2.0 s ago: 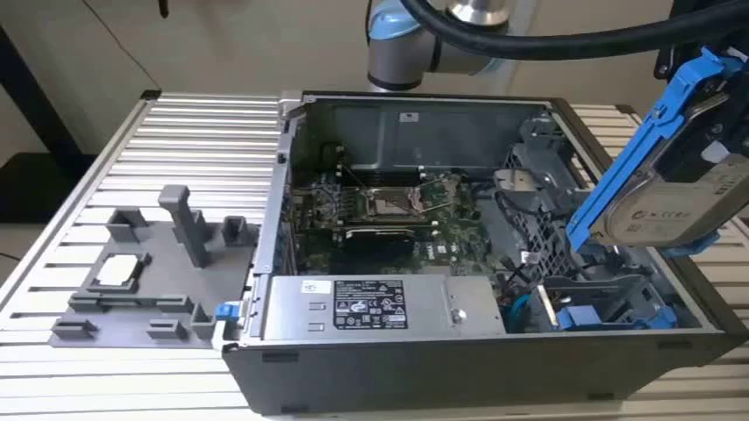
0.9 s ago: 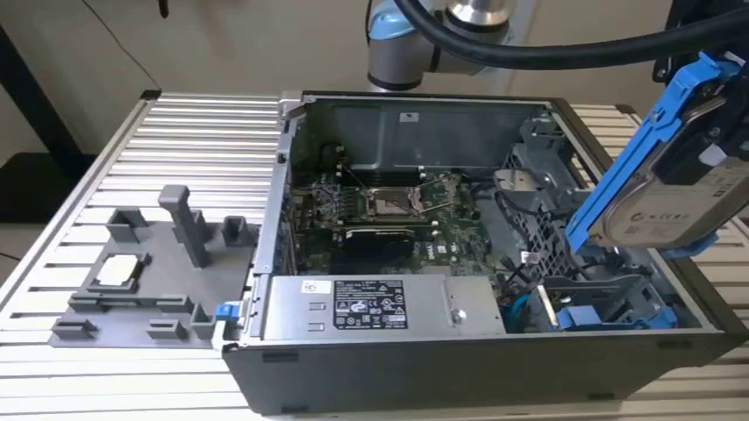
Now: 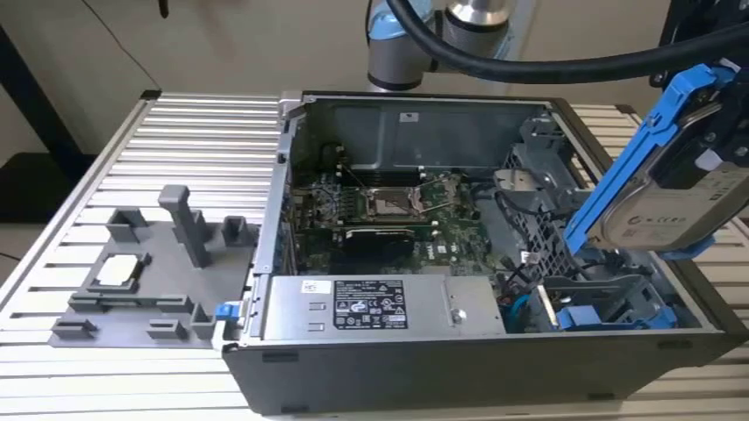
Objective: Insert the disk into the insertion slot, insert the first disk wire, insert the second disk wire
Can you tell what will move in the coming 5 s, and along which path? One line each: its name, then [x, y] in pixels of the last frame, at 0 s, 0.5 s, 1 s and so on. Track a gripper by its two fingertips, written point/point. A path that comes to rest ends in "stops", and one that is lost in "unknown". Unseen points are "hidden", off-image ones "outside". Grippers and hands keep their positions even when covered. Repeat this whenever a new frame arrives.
hard disk in blue caddy: [687, 171] [685, 174] [682, 179] [677, 185] [673, 191] [668, 196] [664, 202] [660, 209] [656, 215] [652, 221] [650, 226]
gripper: [652, 162]/[672, 184] [651, 164]/[670, 186] [648, 167]/[668, 189] [645, 172]/[664, 193] [640, 179]/[658, 200] [634, 186]/[651, 208] [629, 193]/[646, 215] [626, 198]/[643, 220] [623, 205]/[639, 226] [621, 209]/[637, 231] [621, 213]/[637, 234]

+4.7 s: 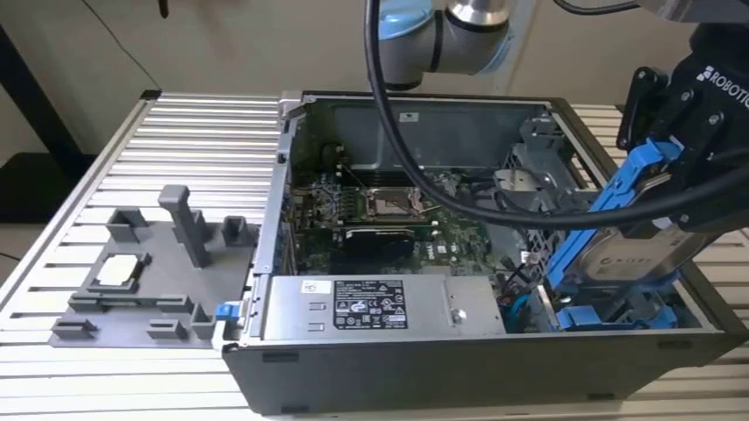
hard disk in blue caddy: [651, 223] [649, 227] [648, 231] [646, 235] [645, 239] [644, 241] [643, 244] [641, 246] [638, 250] [634, 256] [629, 262]
gripper: [621, 211]/[636, 232] [622, 214]/[637, 236] [621, 218]/[636, 239] [620, 221]/[635, 243] [619, 223]/[634, 245] [617, 224]/[631, 246] [617, 226]/[631, 248] [616, 229]/[630, 250] [615, 232]/[629, 254] [610, 238]/[624, 259] [606, 244]/[619, 265]

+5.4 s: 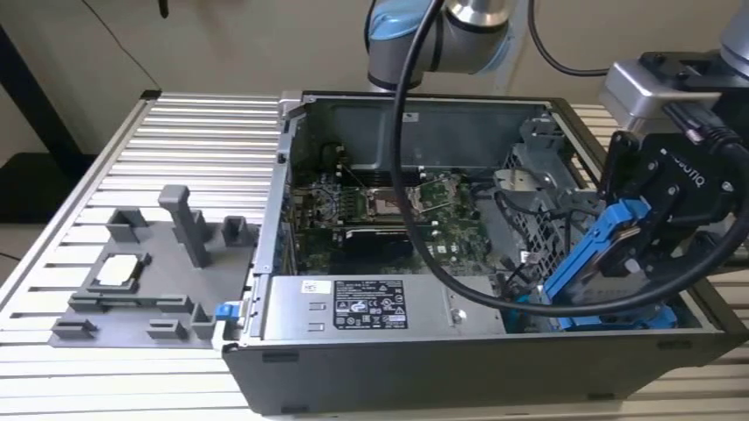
hard disk in blue caddy: [626, 268] [622, 274] [620, 277] [619, 278] [603, 295] [587, 311] stops
gripper: [602, 249]/[614, 270] [598, 254]/[610, 274] [595, 257]/[608, 278] [595, 257]/[607, 278] [595, 257]/[607, 278] [593, 250]/[613, 283] [598, 243]/[618, 277] [600, 237]/[619, 271] [603, 229]/[622, 263] [611, 226]/[631, 260] [626, 224]/[648, 258]

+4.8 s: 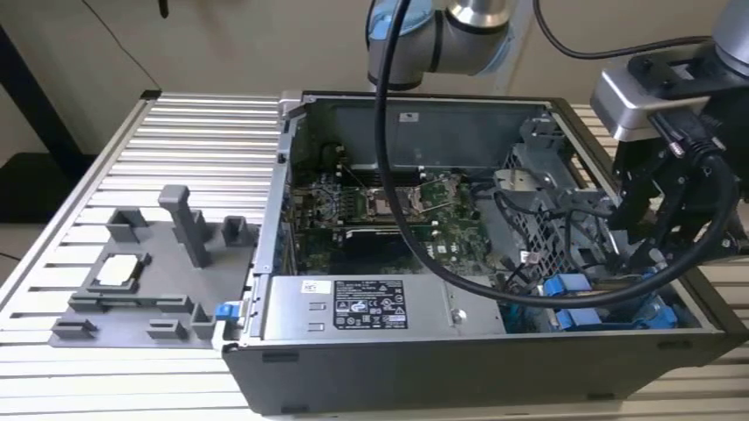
gripper: [620, 225]/[641, 259] [635, 222]/[658, 255] [641, 216]/[665, 249] [642, 222]/[668, 253] [635, 223]/[660, 253] [633, 222]/[658, 252] [632, 221]/[658, 251] [635, 226]/[653, 247] [641, 232]/[648, 241] [641, 236]/[648, 243] [640, 241]/[647, 248]

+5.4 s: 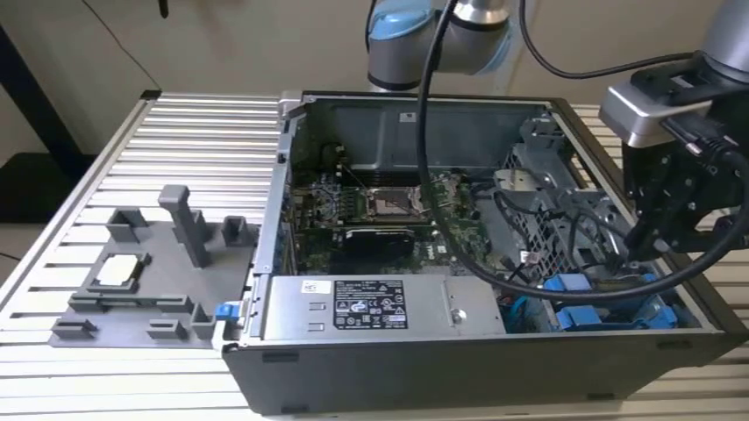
gripper: [639, 244]/[646, 252] [639, 247]/[645, 255] [639, 250]/[645, 257] [639, 250]/[645, 258] [638, 250]/[645, 258] [638, 252]/[645, 260] [636, 255]/[643, 263] [633, 258]/[640, 266] [629, 260]/[635, 267] stops

